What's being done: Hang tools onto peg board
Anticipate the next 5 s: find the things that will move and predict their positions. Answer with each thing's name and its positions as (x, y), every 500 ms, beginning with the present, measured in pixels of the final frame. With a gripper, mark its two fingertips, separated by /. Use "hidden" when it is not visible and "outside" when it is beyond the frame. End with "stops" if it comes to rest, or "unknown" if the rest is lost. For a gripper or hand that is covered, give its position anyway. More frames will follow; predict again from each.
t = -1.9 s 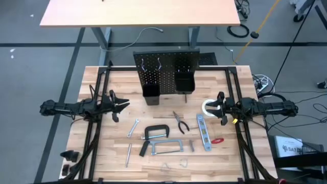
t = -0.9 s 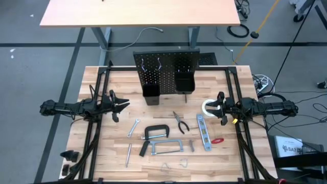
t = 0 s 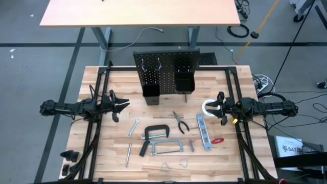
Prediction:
robot's left gripper: (130, 101)/(130, 104) (130, 101)/(130, 104) (130, 101)/(130, 104) (130, 101)/(130, 104) (130, 101)/(130, 104) (130, 101)/(130, 104) (128, 98)/(129, 101) (128, 103)/(127, 106) (130, 104)/(129, 107) (138, 113)/(138, 117) (129, 114)/(130, 117)
robot's right gripper: (206, 110)/(206, 105) (206, 110)/(206, 105) (206, 110)/(206, 105) (206, 110)/(206, 105) (206, 110)/(206, 105) (207, 107)/(207, 102) (212, 101)/(212, 95) (190, 117)/(188, 112) (187, 128)/(186, 123) stops

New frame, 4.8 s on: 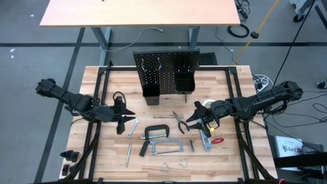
robot's left gripper: (135, 114)/(136, 117) (125, 116)/(126, 120) (127, 120)/(128, 124) (127, 119)/(131, 126) (130, 123)/(134, 129) (130, 123)/(134, 129) (131, 122)/(135, 127) (131, 124)/(135, 129) (132, 126)/(133, 129) (133, 128)/(134, 128) (136, 127)/(137, 127)
robot's right gripper: (187, 128)/(186, 122) (186, 125)/(185, 120) (186, 126)/(185, 121) (185, 125)/(185, 120) (185, 125)/(185, 119) (184, 122)/(184, 116) stops

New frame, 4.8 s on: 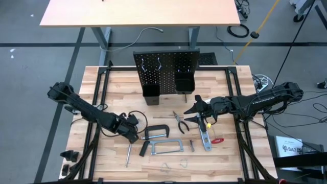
robot's left gripper: (136, 128)/(136, 128) (135, 123)/(135, 123) (133, 115)/(134, 119) (128, 112)/(129, 117) (132, 115)/(132, 119) (144, 124)/(144, 128) (133, 119)/(133, 123) (126, 121)/(125, 125) (132, 121)/(131, 125) (132, 122)/(131, 127) (131, 124)/(131, 125)

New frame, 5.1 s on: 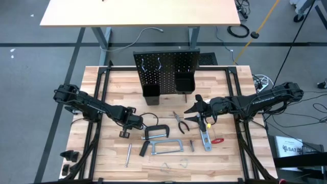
silver wrench: (138, 123) (139, 122) (141, 117) (144, 110) (144, 102) (140, 94) (142, 89) (142, 88) (141, 86) (149, 89) hidden
robot's left gripper: (132, 124)/(132, 125) (131, 122)/(130, 123) (134, 117)/(134, 118) (142, 110)/(142, 111) (142, 104)/(142, 104) (136, 93)/(137, 93) (137, 85)/(137, 86) (136, 85)/(136, 86) (137, 83)/(136, 83) stops

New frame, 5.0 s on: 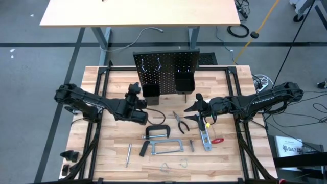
robot's left gripper: (138, 83)/(137, 85) (138, 98)/(139, 102) (137, 119)/(138, 123) (135, 144)/(134, 149) (125, 138)/(127, 140) (128, 146)/(130, 149) (128, 149)/(131, 152) (127, 153)/(130, 155) (127, 152)/(130, 154) (126, 151)/(129, 153) (123, 149)/(126, 151)

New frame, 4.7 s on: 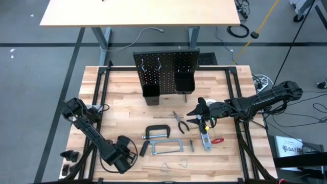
silver metal rod: hidden hidden hidden hidden hidden (133, 130) (134, 101) (142, 91) (154, 95) (151, 91) (149, 86)
robot's left gripper: (123, 148)/(126, 150) (123, 149)/(126, 151) (123, 148)/(126, 150) (124, 149)/(125, 150) (128, 145)/(129, 145) (137, 127)/(137, 128) (136, 95)/(137, 95) (144, 91)/(144, 91) (157, 91)/(157, 91) (152, 90)/(152, 90) (151, 85)/(151, 86)
robot's right gripper: (186, 121)/(186, 115) (186, 121)/(186, 115) (186, 121)/(186, 115) (186, 121)/(186, 115) (186, 121)/(186, 115) (186, 121)/(186, 115) (186, 120)/(186, 114) (184, 121)/(184, 116) (187, 123)/(187, 119) (190, 125)/(191, 121) (187, 122)/(188, 117)

